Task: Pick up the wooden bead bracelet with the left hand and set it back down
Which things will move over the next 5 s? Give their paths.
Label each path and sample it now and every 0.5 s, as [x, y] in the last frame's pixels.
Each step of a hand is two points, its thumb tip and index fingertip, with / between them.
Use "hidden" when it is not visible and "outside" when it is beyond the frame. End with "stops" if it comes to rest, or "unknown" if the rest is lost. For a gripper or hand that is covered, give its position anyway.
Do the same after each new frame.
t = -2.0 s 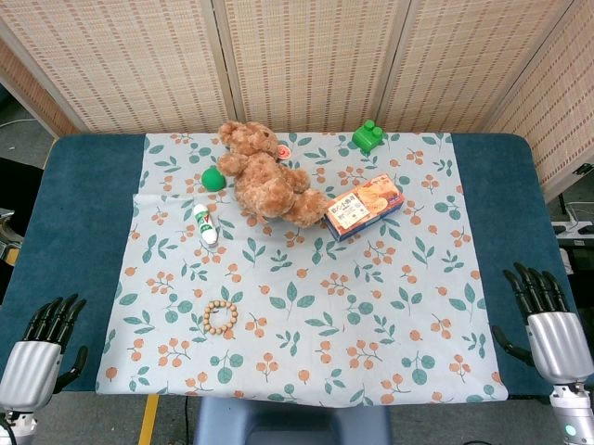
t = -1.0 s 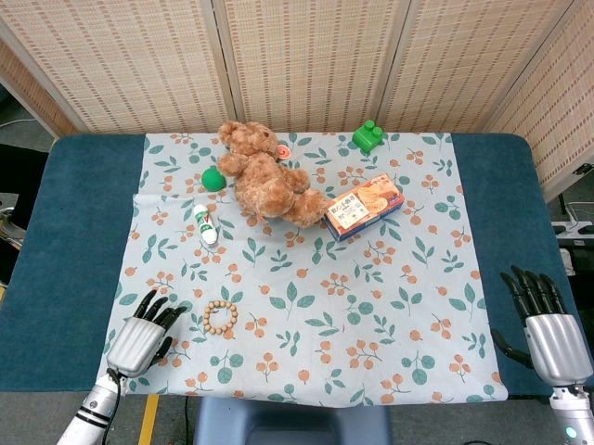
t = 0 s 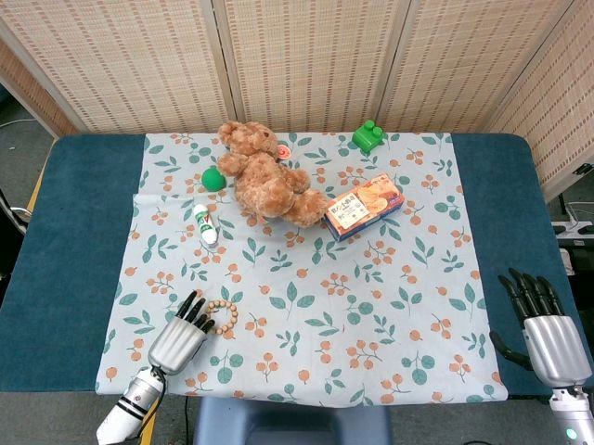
wooden bead bracelet: [221, 317] [224, 317] [224, 318] [219, 322] [216, 325] [212, 326] [202, 324] [195, 304] [171, 285] [172, 270] [183, 288]
left robot hand: [203, 338]/[214, 322] [208, 339]/[223, 319] [216, 341]/[231, 322] [211, 339]/[221, 328] [210, 338]/[219, 329] [209, 337]/[217, 331] [204, 331]/[210, 323] [196, 311]/[202, 297] [171, 294]/[178, 288] [172, 275]/[184, 276] [174, 282]/[192, 291]

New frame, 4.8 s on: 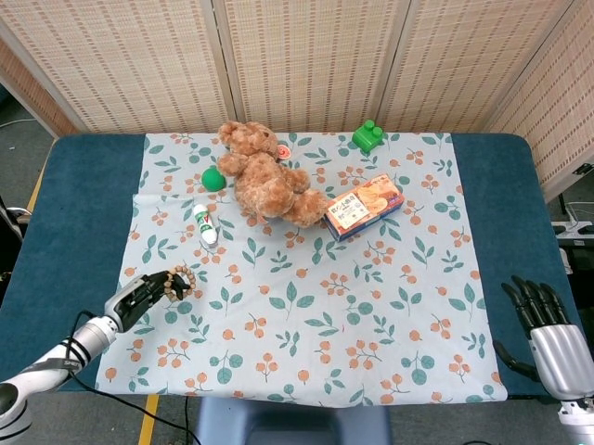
wooden bead bracelet: [180, 283] [188, 295] [189, 297] [194, 298] [196, 302] [197, 306] [197, 306] [198, 307] [204, 309] [206, 308] [210, 310]
left robot hand: [172, 280]/[187, 287] [176, 286]/[198, 298] [175, 288]/[199, 299] [181, 289]/[201, 300] [185, 290]/[204, 304] [190, 295]/[205, 307] [194, 301]/[206, 308] [192, 298]/[207, 308] [197, 298]/[213, 309] stops

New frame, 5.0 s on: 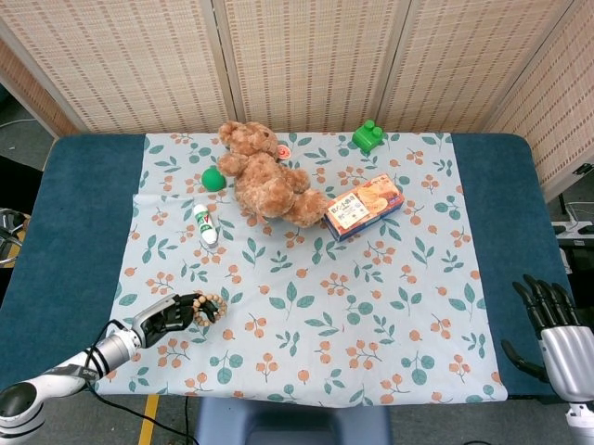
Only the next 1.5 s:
wooden bead bracelet: [210, 310] [213, 312] [213, 305] [223, 313]
left robot hand: [199, 296]/[216, 311] [193, 324]/[222, 322] [196, 321]/[217, 302] [190, 315]/[204, 277]

